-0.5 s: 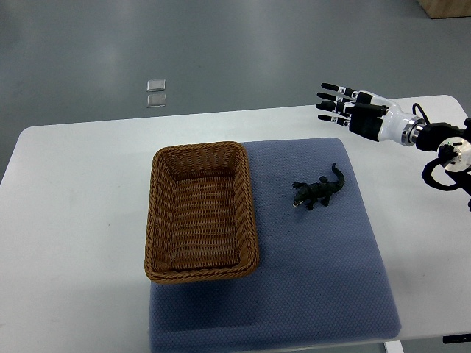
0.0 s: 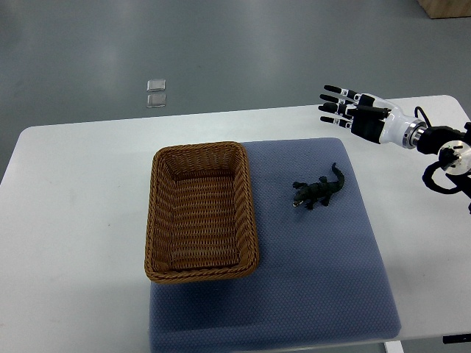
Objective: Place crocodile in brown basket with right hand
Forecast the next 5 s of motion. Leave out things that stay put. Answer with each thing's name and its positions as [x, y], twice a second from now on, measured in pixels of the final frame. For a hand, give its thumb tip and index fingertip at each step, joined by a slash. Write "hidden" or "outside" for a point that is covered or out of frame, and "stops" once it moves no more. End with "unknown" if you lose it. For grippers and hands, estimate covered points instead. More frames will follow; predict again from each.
dark green toy crocodile: [320, 189] [320, 189] [320, 189] [320, 189] [320, 189] [320, 190] [319, 191] [317, 187] [313, 175] [298, 162] [243, 164]
white and black robot hand: [349, 112]/[324, 87] [343, 141]/[312, 110] [338, 170]/[300, 133] [333, 186]/[295, 149] [329, 199]/[291, 164] [326, 206]/[291, 176] [325, 204]/[296, 184] [324, 198]/[298, 183] [321, 186]/[293, 171] [308, 172]/[278, 158] [254, 172]/[222, 160]

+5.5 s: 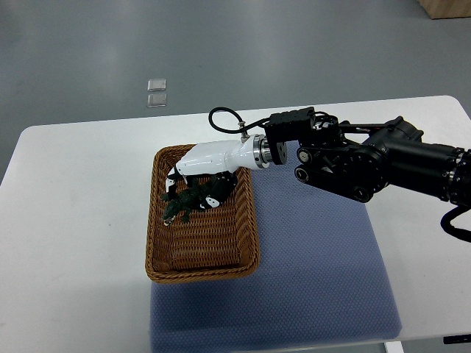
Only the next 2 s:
dark green toy crocodile: [189, 199] [195, 216] [197, 220] stops
white and black robot hand: [201, 205]/[167, 195] [208, 215]/[156, 191] [210, 180]/[165, 131] [244, 126]/[233, 75] [312, 118]/[297, 86]

